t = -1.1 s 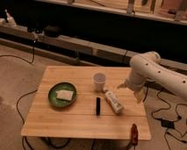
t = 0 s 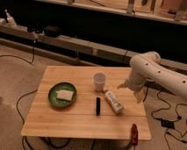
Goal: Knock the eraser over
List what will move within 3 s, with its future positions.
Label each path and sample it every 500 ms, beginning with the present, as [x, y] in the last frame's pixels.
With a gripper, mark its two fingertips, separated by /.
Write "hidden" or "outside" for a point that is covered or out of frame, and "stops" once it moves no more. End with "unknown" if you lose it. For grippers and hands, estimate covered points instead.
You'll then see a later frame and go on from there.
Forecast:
black rectangular eraser: [98, 107] [98, 107] [98, 107] [98, 107] [98, 107] [93, 108] [86, 110]
robot's right gripper: [137, 103]/[119, 90] [137, 103]/[119, 90] [137, 103]/[119, 90] [126, 103]/[118, 98] [120, 103]/[119, 102] [109, 106]/[108, 106] [91, 105]/[90, 104]

